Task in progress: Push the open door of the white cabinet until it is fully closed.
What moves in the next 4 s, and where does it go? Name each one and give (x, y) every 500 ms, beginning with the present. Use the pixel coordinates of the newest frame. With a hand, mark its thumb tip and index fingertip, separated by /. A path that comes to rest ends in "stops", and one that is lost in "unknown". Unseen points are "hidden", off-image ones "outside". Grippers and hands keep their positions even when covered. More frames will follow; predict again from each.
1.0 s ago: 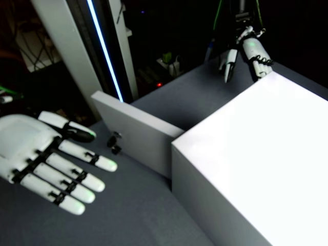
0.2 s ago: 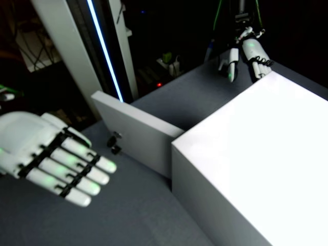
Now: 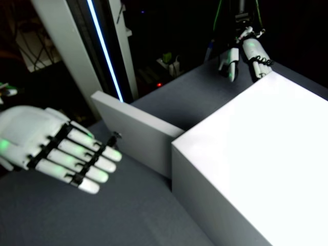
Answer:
white cabinet door: (141, 135) (141, 135) (147, 130) (163, 120) (178, 114) (190, 112) (203, 110) hidden hidden
left robot hand: (95, 141)/(120, 157) (101, 130)/(129, 138) (109, 121)/(136, 126) (129, 112)/(152, 112) (148, 107)/(167, 104) (164, 104)/(180, 100) (179, 101)/(193, 95) (187, 104)/(202, 100) (195, 107)/(211, 105)
right robot hand: (232, 81)/(257, 83) (233, 81)/(258, 82) (234, 81)/(260, 82) (235, 81)/(262, 81) (237, 80)/(265, 80) (239, 79)/(268, 79) (240, 77)/(272, 78) stops

